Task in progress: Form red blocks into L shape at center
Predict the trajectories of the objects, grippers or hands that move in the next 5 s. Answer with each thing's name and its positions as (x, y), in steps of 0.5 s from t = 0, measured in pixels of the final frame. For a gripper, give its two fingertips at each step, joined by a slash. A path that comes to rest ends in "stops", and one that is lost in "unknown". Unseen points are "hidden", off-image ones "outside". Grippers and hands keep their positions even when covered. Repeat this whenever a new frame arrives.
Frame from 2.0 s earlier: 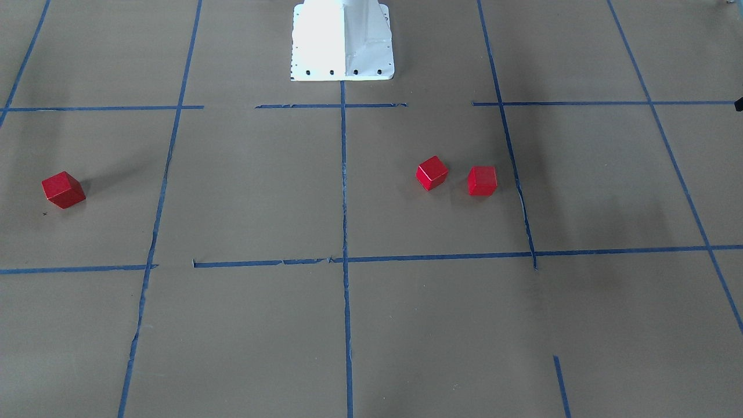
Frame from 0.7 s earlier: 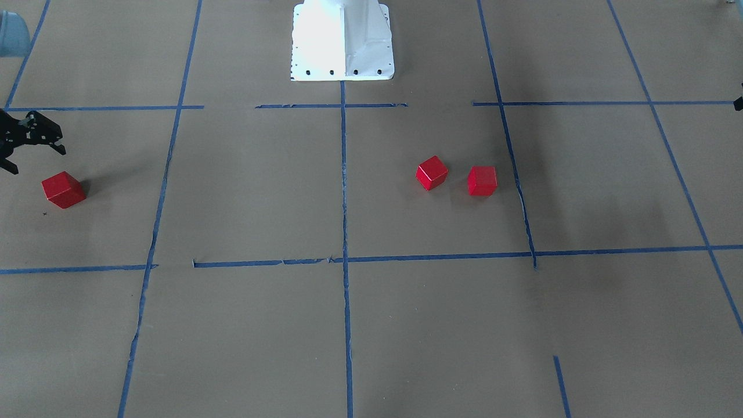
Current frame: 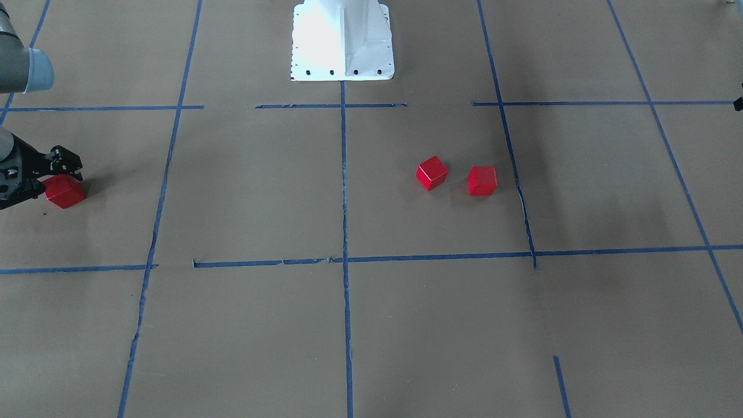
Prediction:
red cube: (64, 189) (75, 189) (86, 188) (129, 186) (239, 179) (289, 174) (337, 170) (341, 174) stops
robot's right gripper: (80, 181)/(39, 197) (79, 185)/(49, 197) (87, 182)/(63, 192) (150, 183)/(125, 189) (263, 175)/(239, 176) (336, 166)/(313, 164) (353, 168)/(330, 166) (356, 174)/(333, 172) (359, 174)/(333, 172) (369, 172)/(331, 169) (357, 191)/(311, 190)

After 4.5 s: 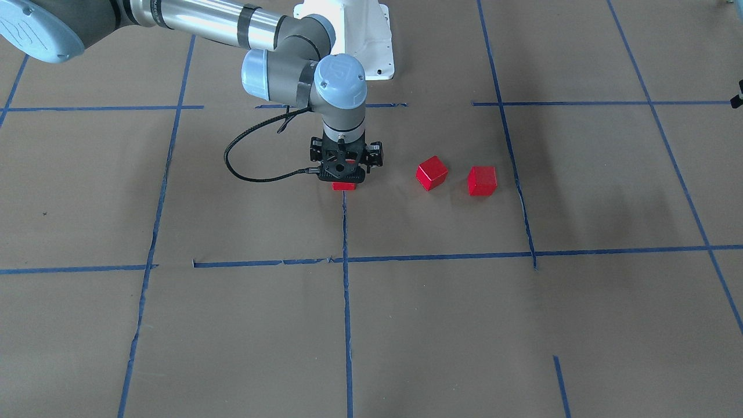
robot's left gripper: outside/(734, 103) outside/(734, 103) outside/(738, 112) outside/(740, 120) (742, 133)/(696, 118) (642, 148)/(599, 137) (513, 149)/(473, 153) (462, 148)/(432, 167) (452, 157)/(424, 179) (451, 160)/(424, 181) (448, 165)/(424, 183)
robot's right gripper: (370, 172)/(331, 170) (353, 193)/(307, 192) (226, 241)/(172, 247) (36, 250)/outside outside outside stops

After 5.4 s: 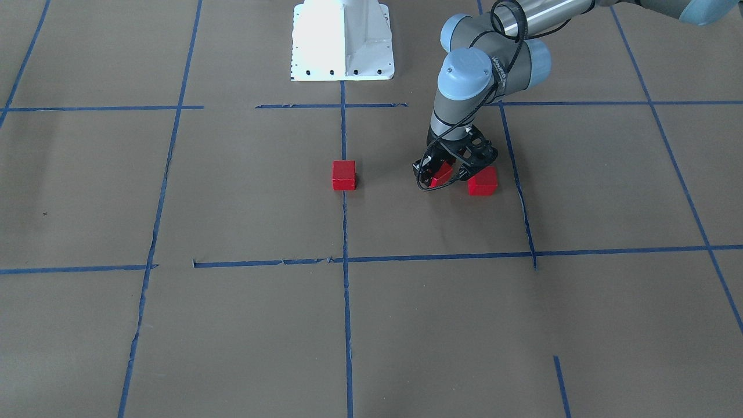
red cube: (437, 173) (409, 185) (382, 196) (361, 203) (355, 200) (348, 197) stops
robot's left gripper: (443, 173)/(427, 184) (429, 180)/(409, 187) (400, 198)/(376, 200) (368, 212)/(344, 214) (358, 206)/(335, 207) (358, 204)/(335, 205) (356, 201)/(333, 201) (356, 201)/(333, 201) (356, 201)/(333, 201) (359, 200)/(330, 200) (366, 198)/(325, 199)

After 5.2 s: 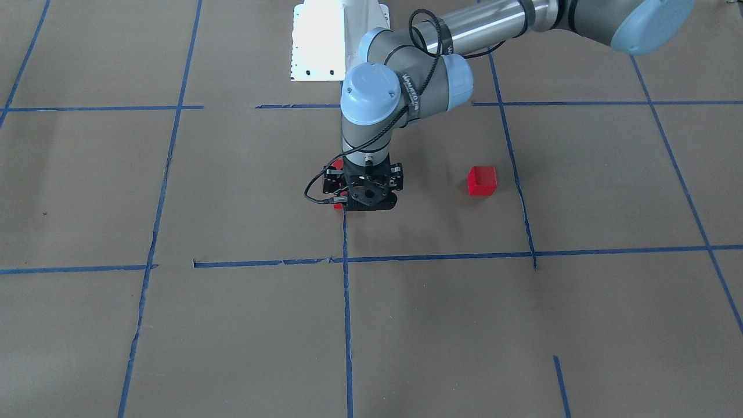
red cube: (482, 181) hidden hidden (481, 181) (478, 181) (469, 180) (455, 178) (434, 178) (408, 179) (390, 184) (376, 188)
robot's left gripper: (382, 198)/(340, 200) (472, 196)/(430, 196) (518, 189)/(478, 186) (508, 185)/(469, 181) (495, 183)/(459, 180) (484, 189)/(460, 188) (466, 186)/(443, 190) (434, 168)/(422, 185) (410, 172)/(412, 193) (387, 185)/(390, 207) (377, 182)/(379, 203)

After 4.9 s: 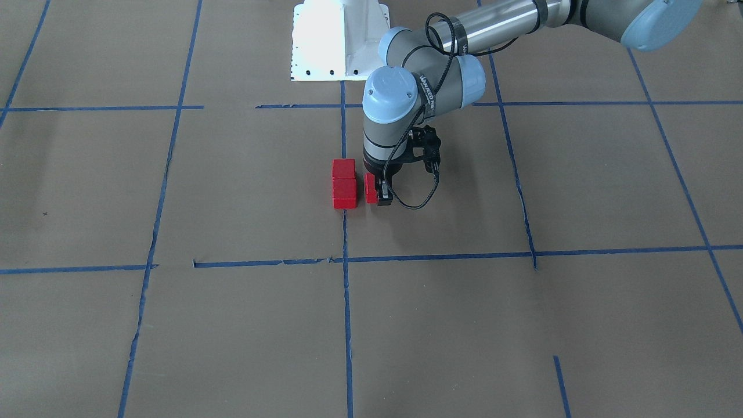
robot's left gripper: (379, 182)/(381, 203) (370, 184)/(372, 205) (368, 184)/(370, 205) (369, 185)/(371, 206) (370, 187)/(372, 207) (370, 187)/(372, 209) (368, 180)/(369, 213) (373, 154)/(367, 190) (433, 127)/(411, 158) (540, 141)/(499, 154) (682, 152)/(631, 149)

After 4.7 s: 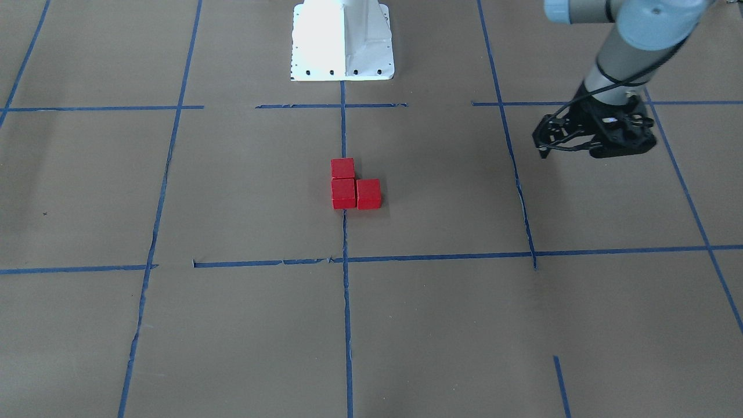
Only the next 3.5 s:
robot's left gripper: (588, 149)/(542, 155) (740, 144)/(687, 139) outside outside stops

